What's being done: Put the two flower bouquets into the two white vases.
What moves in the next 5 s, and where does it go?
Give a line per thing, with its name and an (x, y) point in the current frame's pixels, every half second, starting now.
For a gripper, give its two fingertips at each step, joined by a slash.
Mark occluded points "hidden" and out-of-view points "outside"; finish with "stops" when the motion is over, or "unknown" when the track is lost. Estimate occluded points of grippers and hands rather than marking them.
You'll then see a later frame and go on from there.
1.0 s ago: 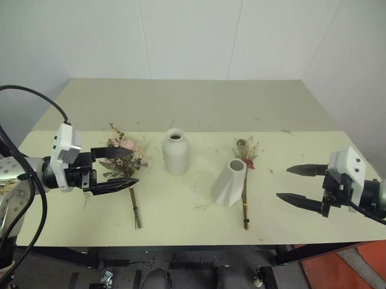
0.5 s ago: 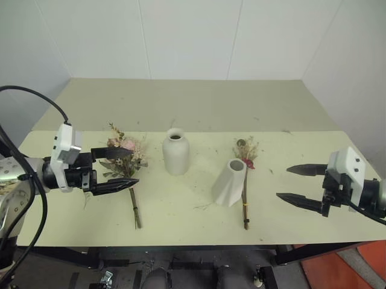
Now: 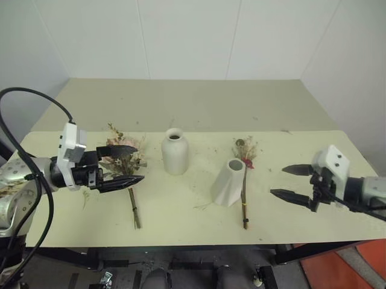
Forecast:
red flower bouquet: (245, 172) (245, 172) (248, 171) (251, 170) (263, 137) (282, 62) (266, 70) (257, 90) (246, 115) (239, 130) (239, 130)
left gripper: (138, 150)/(145, 177) (147, 146)/(152, 174) (147, 146)/(153, 175) (148, 146)/(153, 175) (149, 147)/(154, 175) (150, 146)/(155, 175) (152, 145)/(156, 174) (152, 145)/(156, 174) (150, 147)/(155, 174) (145, 157)/(151, 180) (141, 171)/(146, 185)
right gripper: (282, 170)/(270, 191) (267, 166)/(252, 175) (259, 173)/(248, 179) (251, 173)/(245, 177) (262, 147)/(258, 149) (268, 82)/(265, 84) (252, 91)/(248, 93) (254, 110)/(247, 118) (262, 134)/(251, 151) (273, 146)/(260, 170) (290, 137)/(277, 163)

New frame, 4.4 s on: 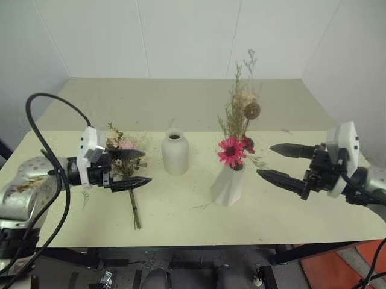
pale pink rose bouquet: (127, 167) (131, 167) (135, 167) (135, 164) (117, 137) (153, 67) (181, 28) (191, 43) (194, 58) (201, 74) (195, 76)
left gripper: (146, 154)/(152, 179) (142, 168)/(147, 184) (137, 182)/(143, 189) (125, 185)/(131, 187) (107, 159)/(112, 161) (151, 96)/(157, 97) (182, 63)/(189, 63) (188, 80)/(195, 81) (187, 95)/(194, 97) (179, 105)/(187, 114) (151, 126)/(160, 144)
right gripper: (270, 148)/(256, 172) (286, 139)/(273, 164) (303, 129)/(290, 157) (313, 125)/(300, 155) (312, 126)/(300, 156) (310, 126)/(298, 153) (306, 127)/(295, 152) (304, 128)/(293, 153) (303, 130)/(292, 154) (303, 132)/(291, 157) (302, 138)/(291, 163)

